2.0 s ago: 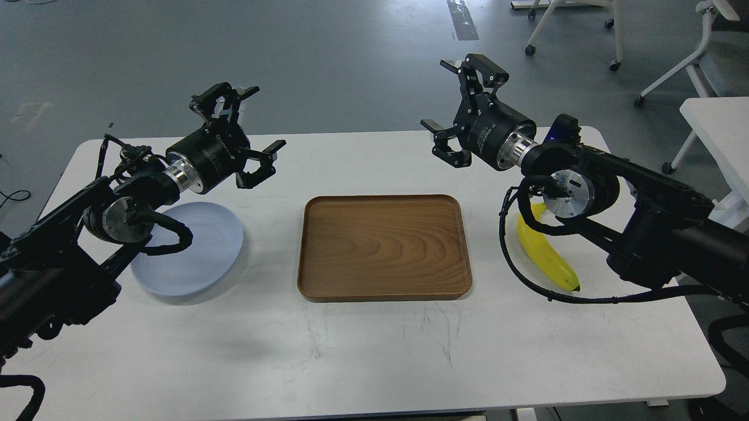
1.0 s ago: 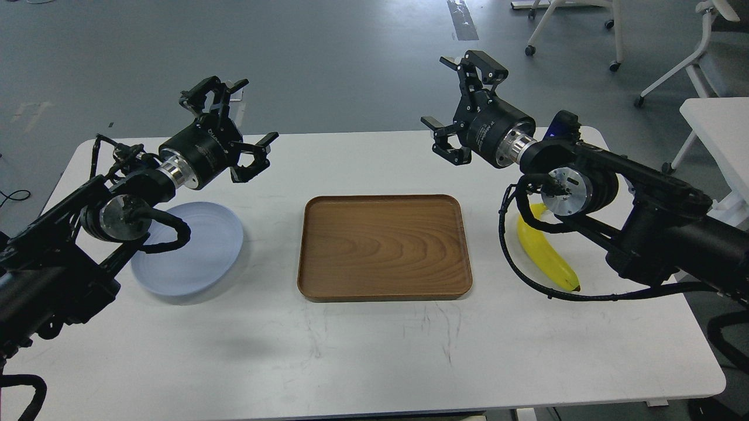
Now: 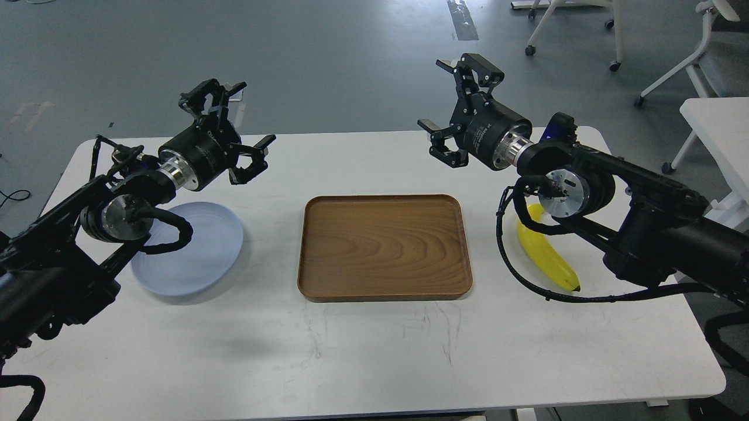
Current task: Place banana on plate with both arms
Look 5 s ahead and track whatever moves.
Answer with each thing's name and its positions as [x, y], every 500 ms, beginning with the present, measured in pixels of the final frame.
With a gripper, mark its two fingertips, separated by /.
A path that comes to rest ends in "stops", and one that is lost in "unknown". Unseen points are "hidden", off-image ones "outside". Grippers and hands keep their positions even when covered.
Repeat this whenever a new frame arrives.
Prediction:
light blue plate: [187, 249] [187, 249] [187, 249] [187, 249] [187, 249] [187, 249] [187, 249] [183, 247] [188, 244] [200, 235] [226, 204]
robot's left gripper: [239, 80]/[269, 128] [250, 76]/[256, 126] [177, 115]/[143, 127] [121, 196]/[81, 200] [148, 223]/[111, 233] [147, 230]/[118, 238] [151, 239]/[133, 245] [144, 249]/[134, 252] [141, 250]/[141, 250] [149, 242]/[149, 242] [177, 198]/[177, 198]
robot's right gripper: [441, 63]/[422, 118] [449, 63]/[429, 118] [492, 51]/[469, 106] [525, 53]/[501, 107] [552, 45]/[526, 100] [556, 46]/[530, 101] [556, 47]/[530, 101] [559, 50]/[533, 104] [563, 49]/[537, 103] stops

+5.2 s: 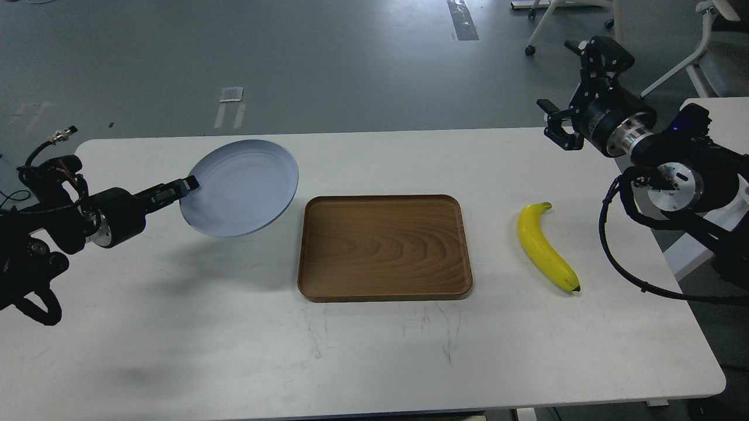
light blue plate: [239, 188] [331, 201] [405, 229] [391, 223] [382, 230] [382, 236] [383, 241] stops
robot's left gripper: [199, 174]/[199, 174] [322, 176]/[322, 176] [371, 190]/[371, 190] [356, 192]/[356, 192] [347, 197]/[347, 197] [348, 208]/[348, 208] [353, 210]/[348, 208] [362, 213]/[331, 206] [332, 2]/[322, 49] [286, 30]/[304, 85] [263, 51]/[282, 103]
robot's right gripper: [571, 42]/[543, 96] [576, 37]/[547, 92] [616, 31]/[584, 87] [641, 44]/[606, 98] [656, 91]/[621, 138] [651, 96]/[616, 143] [654, 92]/[618, 139] [661, 87]/[623, 134] [629, 66]/[616, 116] [576, 173]/[615, 175] [509, 229]/[543, 225]

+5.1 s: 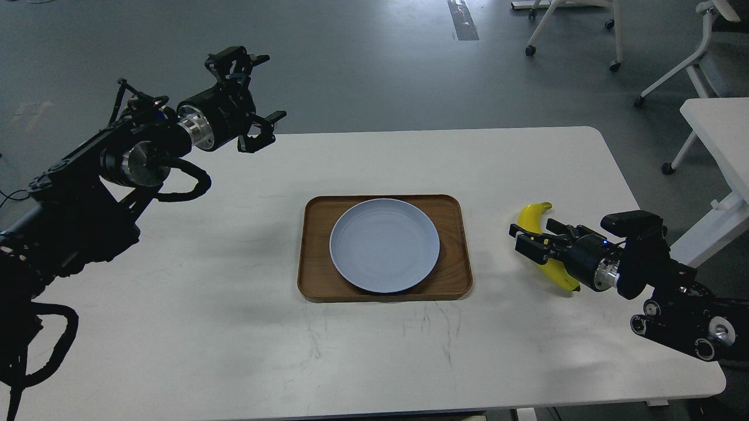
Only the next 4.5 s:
yellow banana: [544, 248] [538, 250] [525, 221] [486, 218] [437, 227] [400, 236] stops
robot's left gripper: [262, 52]/[281, 104] [265, 62]/[280, 112] [266, 64]/[280, 114] [265, 62]/[279, 113] [260, 62]/[275, 112] [259, 64]/[274, 114] [259, 63]/[273, 113] [254, 56]/[271, 107] [239, 74]/[263, 124] [240, 95]/[265, 143]
robot's right gripper: [513, 230]/[546, 226] [517, 245]/[534, 242] [512, 220]/[521, 218] [443, 209]/[450, 204] [396, 230]/[402, 224] [384, 248]/[393, 237] [380, 246]/[405, 219] [406, 111]/[438, 106] [485, 35]/[476, 88] [484, 53]/[469, 107]

